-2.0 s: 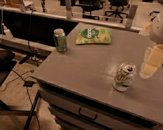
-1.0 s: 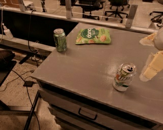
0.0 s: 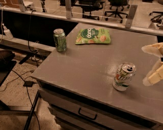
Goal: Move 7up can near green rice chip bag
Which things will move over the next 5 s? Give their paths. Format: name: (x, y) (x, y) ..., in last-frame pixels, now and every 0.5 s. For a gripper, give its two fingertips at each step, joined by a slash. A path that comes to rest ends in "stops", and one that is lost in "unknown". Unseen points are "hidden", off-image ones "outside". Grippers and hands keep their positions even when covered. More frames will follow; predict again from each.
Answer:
white 7up can: (125, 77) (125, 77) (125, 77) (125, 77) (125, 77) (125, 77) (125, 77) (124, 77) (125, 75) (127, 66) (130, 53)
robot gripper with yellow fingers: (145, 83)/(143, 49) (142, 86)/(143, 48) (139, 88)/(144, 48) (135, 90)/(138, 51) (130, 91)/(132, 53) (125, 89)/(126, 57) (119, 82)/(120, 62) (118, 79)/(120, 63) (118, 75)/(120, 62) (120, 66)/(123, 53) (123, 53)/(126, 41)

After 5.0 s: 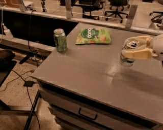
white 7up can: (130, 53) (127, 46) (125, 42) (125, 38) (124, 33) (124, 30) (122, 28) (121, 30) (120, 32) (120, 34) (119, 36)
robot gripper with yellow fingers: (123, 53)/(126, 41) (120, 45)/(124, 35) (118, 40)/(122, 32) (117, 35)/(122, 28) (117, 30)/(121, 24) (116, 26)/(121, 21) (115, 24)/(119, 19) (114, 26)/(118, 22) (114, 28)/(118, 24) (113, 30)/(119, 25) (110, 31)/(121, 24)

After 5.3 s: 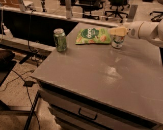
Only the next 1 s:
robot gripper with yellow fingers: (108, 31)/(123, 24) (108, 33)/(130, 20) (113, 33)/(139, 14)

